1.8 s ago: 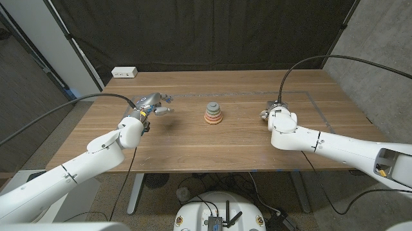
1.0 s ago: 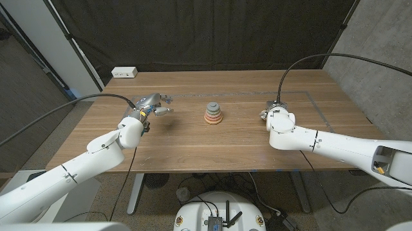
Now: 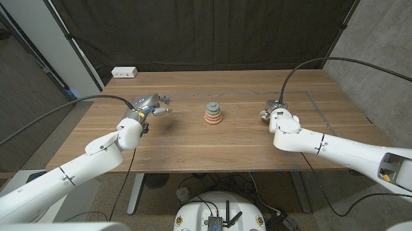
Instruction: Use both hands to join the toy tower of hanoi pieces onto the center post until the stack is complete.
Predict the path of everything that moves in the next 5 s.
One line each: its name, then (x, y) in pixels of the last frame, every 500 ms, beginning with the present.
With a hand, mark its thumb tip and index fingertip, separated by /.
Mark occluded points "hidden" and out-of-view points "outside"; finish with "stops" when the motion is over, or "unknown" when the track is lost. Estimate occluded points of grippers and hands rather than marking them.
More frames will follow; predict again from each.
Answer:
light wooden tower cap: hidden hidden hidden (262, 106) (260, 104) (256, 101) (250, 98) (242, 96) (236, 95) (229, 94) (223, 93)
right robot hand: (261, 117)/(267, 112) (260, 115)/(266, 109) (260, 111)/(265, 106) (259, 107)/(264, 102) (258, 105)/(261, 99) (255, 103)/(257, 96) (249, 101)/(250, 93) (242, 99)/(242, 91) (236, 97)/(235, 90) (230, 97)/(227, 89) (225, 96)/(221, 89)

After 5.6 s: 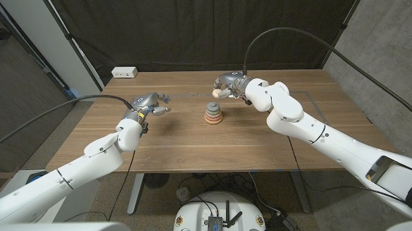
light wooden tower cap: (217, 93) (215, 96) (213, 98) (212, 100) (211, 102) stops
right robot hand: (218, 96)/(215, 89) (216, 98)/(213, 91) (214, 100)/(212, 93) (212, 102)/(210, 95) (211, 103)/(210, 96) (211, 104)/(209, 97) stops

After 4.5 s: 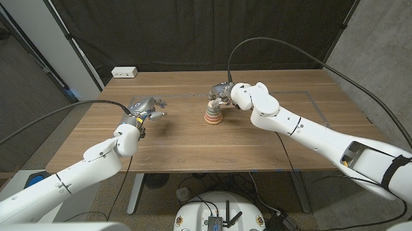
left robot hand: (166, 114)/(165, 105) (166, 114)/(165, 104) (166, 113)/(165, 104) (166, 113)/(165, 104) (165, 113)/(164, 104) (165, 112)/(164, 103) (165, 111)/(164, 101) (166, 109)/(164, 99) (167, 108)/(165, 98) (169, 107)/(168, 97) (172, 105)/(170, 95)
right robot hand: (213, 105)/(211, 99) (213, 106)/(211, 99) (214, 105)/(211, 97) (214, 105)/(212, 96) (218, 103)/(216, 93) (222, 101)/(220, 90) (230, 100)/(229, 88) (237, 99)/(237, 87) (244, 99)/(244, 86) (250, 100)/(250, 88) (255, 102)/(255, 90)

